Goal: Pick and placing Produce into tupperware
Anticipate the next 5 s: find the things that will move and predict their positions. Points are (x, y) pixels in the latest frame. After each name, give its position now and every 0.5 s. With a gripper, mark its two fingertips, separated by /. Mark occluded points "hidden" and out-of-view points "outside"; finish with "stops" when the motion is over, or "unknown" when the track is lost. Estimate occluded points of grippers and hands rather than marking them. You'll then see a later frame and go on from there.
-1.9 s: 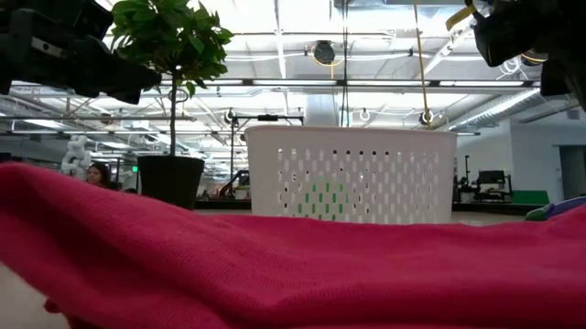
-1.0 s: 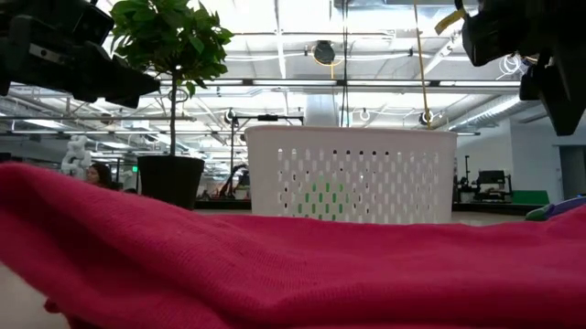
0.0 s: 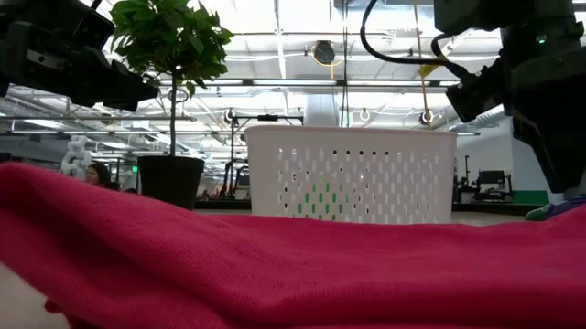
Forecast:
purple toy eggplant: (566, 210) (566, 210) (565, 211) (563, 211) (561, 212) (553, 212) (549, 212) stops
robot's right gripper: (560, 184)/(554, 184) (561, 192)/(557, 195) (580, 227)/(579, 225) outside/(584, 232) (580, 225)/(576, 224) (558, 202)/(556, 205) (558, 205)/(551, 209) (564, 204)/(550, 213) (557, 212)/(542, 217) (569, 236)/(549, 233) (584, 257)/(562, 242)

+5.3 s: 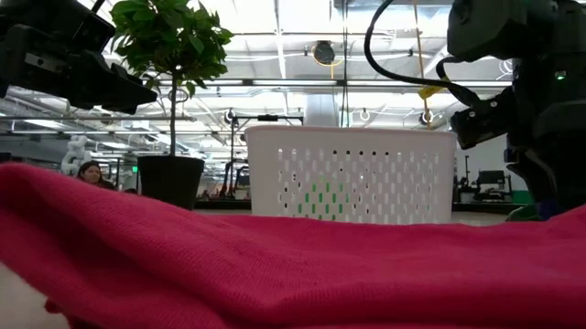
purple toy eggplant: (548, 213) (548, 213) (550, 212) (547, 202) (518, 165) (485, 122) (472, 106) (441, 109) (389, 86) (359, 91) (349, 128)
robot's right gripper: outside/(572, 248) outside/(581, 252) outside/(577, 238) (552, 211)/(544, 204) (527, 180)/(520, 176) (484, 124)/(478, 124) (480, 118)/(473, 119) (444, 120)/(436, 122) (396, 100)/(390, 104) (365, 95)/(357, 100) (355, 145)/(339, 145)

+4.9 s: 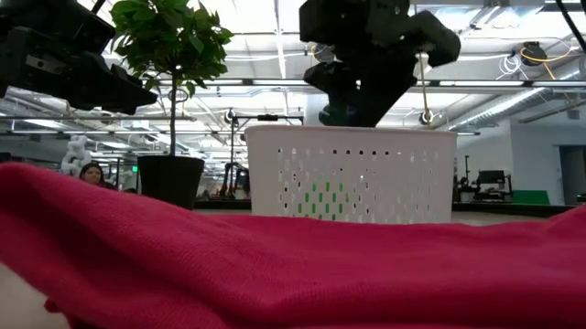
purple toy eggplant: (349, 120) (351, 162) (353, 174) (356, 186) (358, 196) (357, 200) (357, 204) (357, 208) stops
robot's right gripper: (357, 137)/(341, 137) (361, 168)/(345, 169) (373, 192)/(359, 192) (373, 196)/(359, 196) (376, 197)/(359, 195) (372, 203)/(357, 202) (373, 204)/(355, 202) (374, 197)/(355, 195) (361, 151)/(348, 152) (353, 127)/(353, 127) (346, 64)/(346, 64)

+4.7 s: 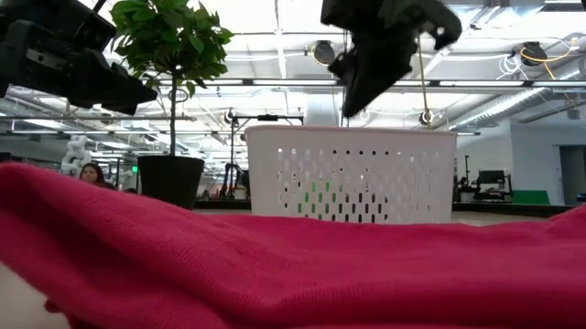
robot's right gripper: (351, 112)/(351, 112) (349, 56)/(349, 56) outside outside (444, 38)/(444, 38) (447, 63)/(447, 63) (450, 82)/(450, 82) (453, 82)/(453, 82) (447, 88)/(447, 88) (423, 84)/(425, 91) (390, 119)/(389, 128)

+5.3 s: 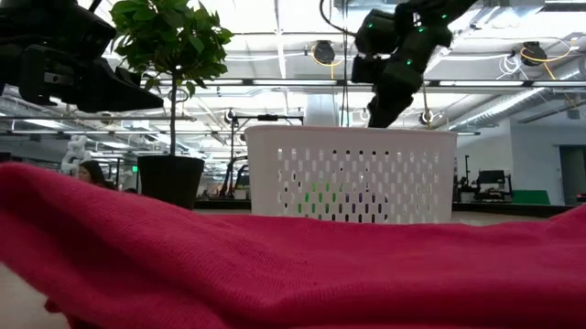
white perforated basket: (351, 178) (351, 178) (351, 178) (351, 178) (351, 178) (351, 178) (342, 177) (330, 175) stops
green toy produce: (323, 202) (323, 202) (323, 202) (323, 202) (323, 202) (323, 202) (317, 202) (309, 202) stops
robot's left gripper: (163, 102)/(161, 102) (160, 111)/(158, 111) (159, 112)/(157, 112) stops
robot's right gripper: (373, 129)/(370, 134) (376, 153)/(360, 150) (366, 163)/(348, 161) (366, 175)/(346, 176) (362, 174)/(342, 175) (364, 184)/(344, 184) (355, 186)/(337, 184) (361, 209)/(341, 206) (359, 205)/(347, 203) (351, 171)/(344, 169) (356, 168)/(344, 165)

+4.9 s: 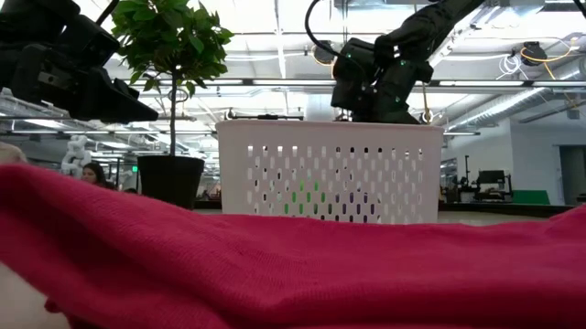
robot's left gripper: (157, 116)/(155, 115) (155, 121)/(153, 120) (154, 125)/(152, 124) (155, 125)/(153, 125) (156, 127)/(154, 127) (165, 128)/(164, 129) (164, 130)/(163, 131) (164, 131)/(163, 132) (160, 137)/(159, 137) (159, 139)/(158, 140) (157, 142)/(155, 142)
robot's right gripper: (354, 167)/(345, 166) (350, 170)/(330, 161) (360, 171)/(337, 162) (356, 171)/(337, 161) (331, 125)/(330, 127) (335, 113)/(342, 129) (347, 117)/(341, 130) (312, 94)/(311, 87) (314, 84)/(327, 96) (324, 121)/(345, 143) (307, 120)/(326, 141)

